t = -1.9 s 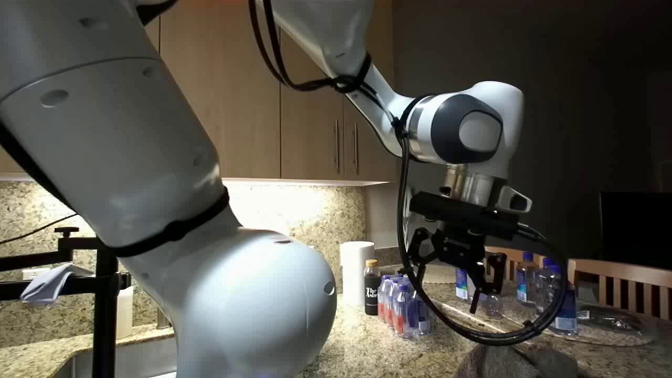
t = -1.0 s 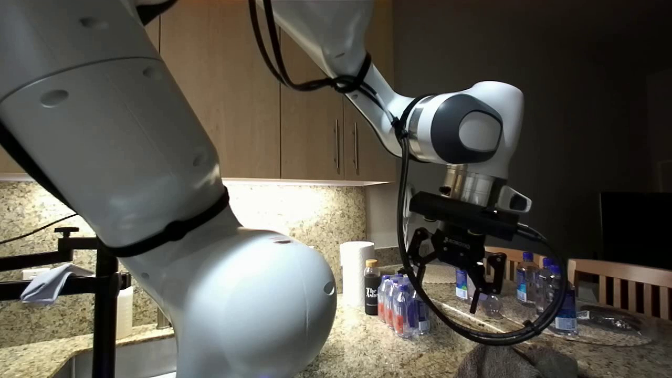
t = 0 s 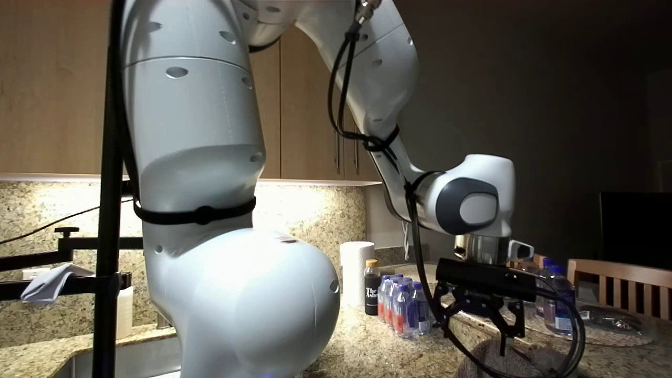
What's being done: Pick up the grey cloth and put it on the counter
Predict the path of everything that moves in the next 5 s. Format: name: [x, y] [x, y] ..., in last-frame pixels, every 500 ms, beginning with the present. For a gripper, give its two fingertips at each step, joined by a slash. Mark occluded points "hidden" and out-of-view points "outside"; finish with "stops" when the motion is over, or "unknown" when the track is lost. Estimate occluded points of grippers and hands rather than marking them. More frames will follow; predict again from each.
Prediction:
gripper: [498, 350]/[448, 334] outside/[455, 373] outside outside outside outside outside outside outside outside outside

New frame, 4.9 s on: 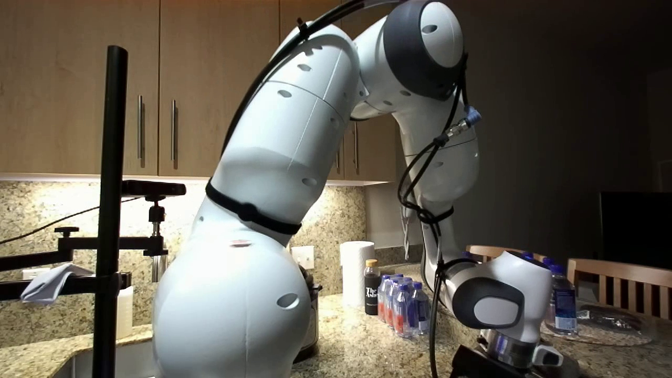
grey cloth: [519, 365] [519, 365] [519, 365] [519, 365] [519, 365] [501, 359] [498, 356] [498, 365] stops
gripper: outside outside outside outside outside [479, 346]/[474, 342] [481, 292]/[476, 289] [467, 257]/[464, 255] [496, 303]/[477, 291] [498, 347]/[463, 319] [500, 376]/[462, 344]

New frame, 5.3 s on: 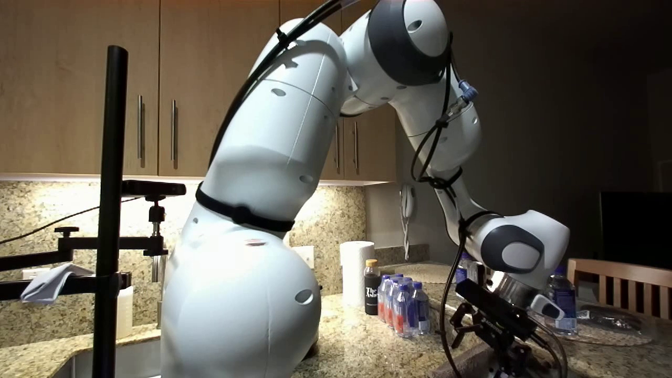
gripper: outside/[456, 350] [481, 373]/[449, 340] [470, 369]/[451, 349] [463, 360]/[459, 356] [466, 338]/[463, 334] [460, 308]/[456, 304] [453, 292]/[450, 288] [475, 309]/[463, 298] [533, 335]/[502, 308] [578, 370]/[536, 337] outside/[547, 360]

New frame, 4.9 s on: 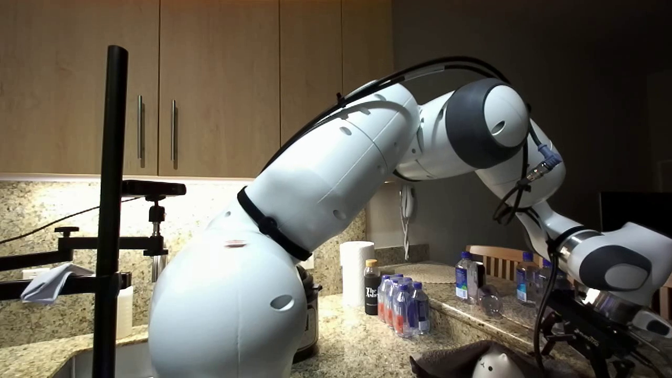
grey cloth: [485, 364] [485, 364] [484, 364] [485, 363] [491, 356] [480, 328] [446, 313] [407, 302] [387, 313] [389, 331] [386, 347]
gripper: outside/[547, 357] outside/[533, 365] outside/[524, 361] [532, 367]/[526, 360] [522, 331]/[517, 326] [491, 279]/[487, 275] [455, 257]/[451, 254] [407, 257]/[404, 255] [384, 270]/[381, 268] [382, 292]/[380, 289] [387, 318]/[382, 308]

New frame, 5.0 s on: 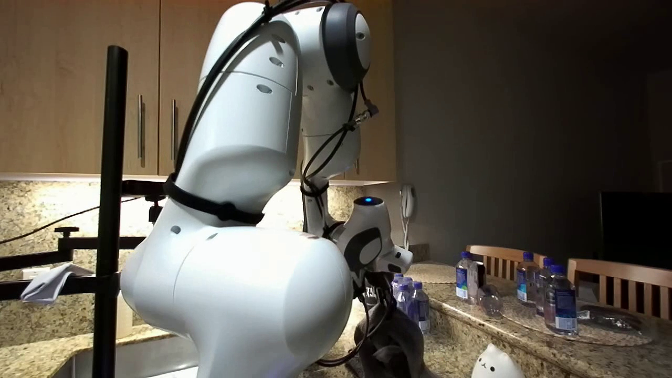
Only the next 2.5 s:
grey cloth: [386, 347] [384, 354] [381, 361] stops
gripper: [387, 318]/[382, 308] [394, 319]/[382, 301] [397, 324]/[382, 307] [402, 322]/[381, 310] [400, 303]/[377, 293] [405, 290]/[380, 279]

